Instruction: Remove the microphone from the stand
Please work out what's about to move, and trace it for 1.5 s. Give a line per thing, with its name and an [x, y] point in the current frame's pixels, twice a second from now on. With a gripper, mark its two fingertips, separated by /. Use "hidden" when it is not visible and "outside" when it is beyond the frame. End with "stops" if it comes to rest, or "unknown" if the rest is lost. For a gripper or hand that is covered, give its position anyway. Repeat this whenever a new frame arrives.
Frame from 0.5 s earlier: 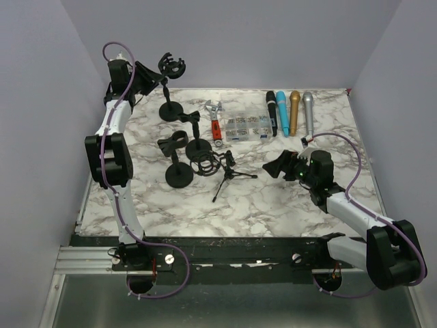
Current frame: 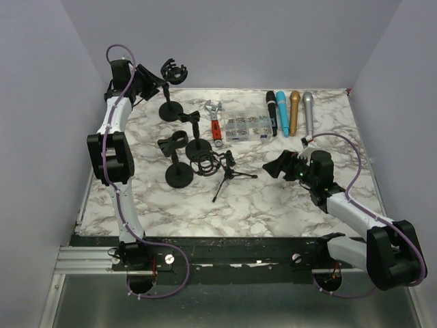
robot's left gripper: [159, 90]/[164, 82] [149, 71]/[160, 57] [160, 94]/[177, 88] [153, 137]/[176, 153]
robot's right gripper: [264, 165]/[279, 166] [265, 164]/[279, 165] [270, 156]/[286, 158] [289, 150]/[308, 155]

